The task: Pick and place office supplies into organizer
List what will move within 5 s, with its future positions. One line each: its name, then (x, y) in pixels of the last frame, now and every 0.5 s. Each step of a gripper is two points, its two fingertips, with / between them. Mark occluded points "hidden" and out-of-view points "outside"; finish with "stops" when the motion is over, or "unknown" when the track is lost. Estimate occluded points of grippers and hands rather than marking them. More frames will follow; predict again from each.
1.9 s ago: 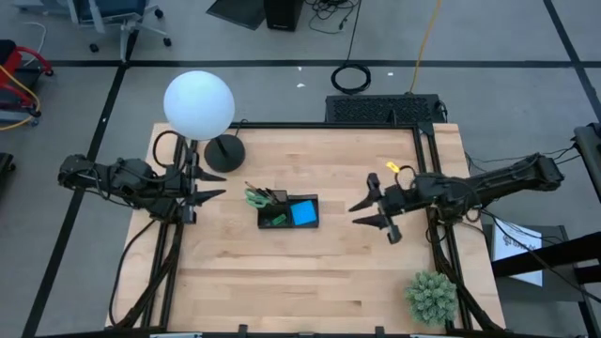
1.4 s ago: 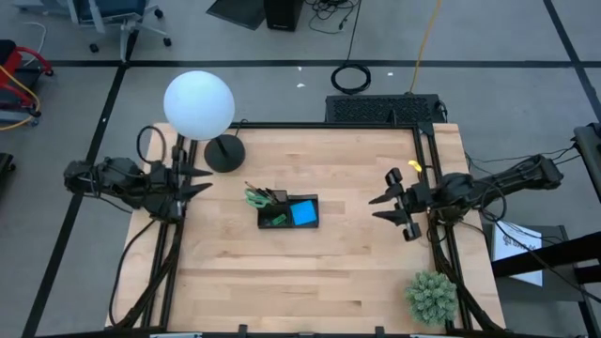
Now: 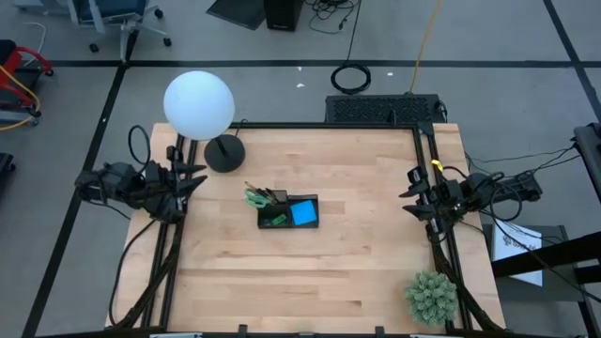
robot's left gripper: (206, 168)/(207, 177) (210, 171)/(210, 181) (214, 172)/(214, 181) (216, 182)/(216, 191) (219, 184)/(219, 194) (221, 189)/(220, 199) (229, 186)/(230, 195) (233, 182)/(235, 191) stops
robot's right gripper: (405, 204)/(402, 195) (407, 204)/(404, 194) (409, 203)/(406, 193) (405, 202)/(403, 192) (384, 209)/(383, 200) (382, 208)/(381, 200) (379, 212)/(378, 204) (377, 214)/(376, 206) (375, 215)/(375, 206) (375, 205)/(375, 196) (375, 205)/(375, 197)

